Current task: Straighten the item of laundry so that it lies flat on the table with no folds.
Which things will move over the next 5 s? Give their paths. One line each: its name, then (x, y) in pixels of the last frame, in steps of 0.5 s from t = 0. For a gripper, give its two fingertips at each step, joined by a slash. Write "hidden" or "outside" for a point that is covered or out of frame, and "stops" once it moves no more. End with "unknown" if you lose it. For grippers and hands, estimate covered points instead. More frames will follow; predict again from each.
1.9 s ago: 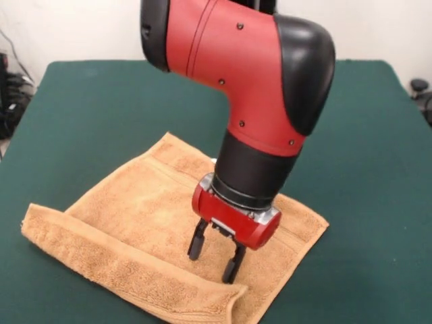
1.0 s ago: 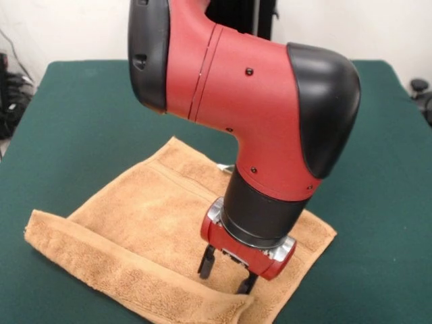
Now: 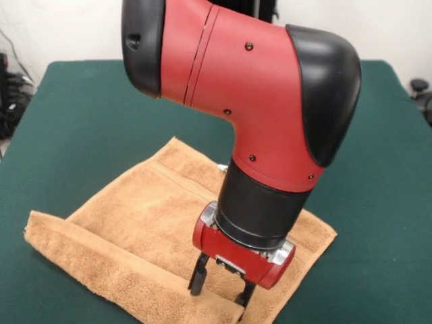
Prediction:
orange towel: (188, 246) (187, 249) (190, 251) (193, 255) (195, 259) (191, 262) (190, 262) (190, 262) (188, 263) stops
gripper: (227, 321)/(197, 300) outside outside outside outside outside outside outside outside outside outside

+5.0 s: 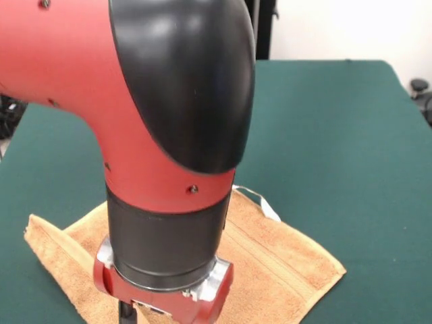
orange towel: (186, 264) (186, 264) (186, 264) (186, 264) (186, 264) (184, 265) (178, 270) (159, 284) (147, 293) stops
gripper: outside outside outside/(137, 307) (178, 301)/(146, 285) (183, 305)/(154, 290) (179, 314)/(151, 299) (169, 320)/(142, 304) outside outside outside outside

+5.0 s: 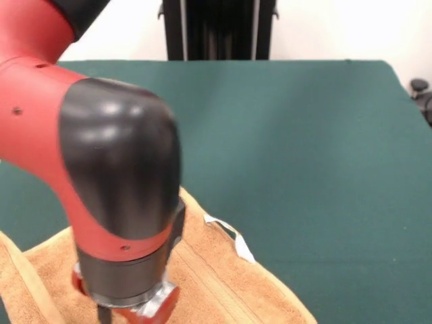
orange towel: (146, 294) (146, 294) (146, 294) (146, 294) (146, 294) (146, 294) (146, 294) (146, 294) (147, 294) (153, 291) (174, 276)
gripper: outside (208, 313)/(180, 294) (271, 289)/(241, 273) (246, 284)/(218, 267) (228, 285)/(200, 268) (215, 309)/(185, 290) outside/(147, 322) outside/(119, 313) outside/(124, 311) outside/(132, 310) (186, 311)/(160, 293)

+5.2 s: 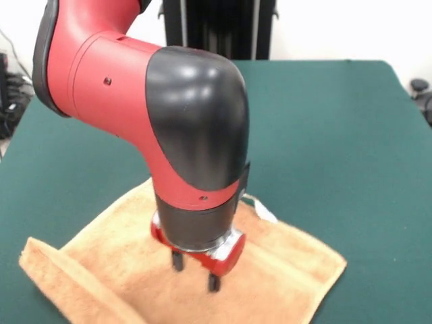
orange towel: (185, 267) (190, 265) (190, 265) (190, 263) (194, 250) (202, 228) (209, 208) (203, 225) stops
gripper: (207, 291)/(181, 275) (263, 227)/(238, 214) (284, 211)/(259, 199) (283, 203)/(258, 190) (288, 176)/(263, 162) (274, 141)/(250, 125) (264, 102)/(243, 86) (275, 62)/(256, 47) (294, 38)/(274, 25) (235, 91)/(213, 76) (153, 145)/(131, 127)

